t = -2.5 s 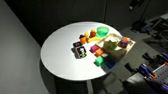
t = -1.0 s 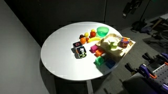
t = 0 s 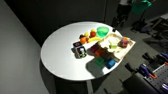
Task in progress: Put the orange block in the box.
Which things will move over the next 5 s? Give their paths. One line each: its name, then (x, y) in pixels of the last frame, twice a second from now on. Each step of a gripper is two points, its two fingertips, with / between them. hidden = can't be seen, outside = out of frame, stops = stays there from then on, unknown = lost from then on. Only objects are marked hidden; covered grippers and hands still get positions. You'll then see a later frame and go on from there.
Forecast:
gripper: (121, 28)/(114, 32) (118, 33)/(112, 38) (117, 39)/(110, 44) (116, 39)/(110, 45) (116, 40)/(110, 46) (112, 43)/(106, 49) (107, 47)/(101, 52) (105, 47)/(100, 53) (103, 47)/(98, 53) (103, 48)/(98, 54) (103, 49)/(98, 54)

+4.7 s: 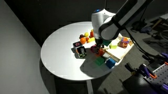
orange block: (100, 52) (101, 52) (101, 53) (99, 53) (100, 52) (101, 50) (102, 46) (105, 46) (106, 47) stops
gripper: (103, 48)/(98, 54) (103, 49)/(98, 55) (103, 50)/(98, 56) (101, 51)/(97, 56) (101, 52)/(98, 55) (103, 49)/(100, 52) (105, 44)/(102, 46) (107, 42)/(103, 45) (108, 40)/(101, 45) (108, 41)/(101, 46) (113, 38)/(106, 44)

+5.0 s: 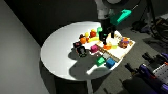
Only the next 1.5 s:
gripper: (113, 38)/(106, 44) (117, 34)/(110, 41) (122, 30)/(112, 36) (123, 28)/(112, 33)

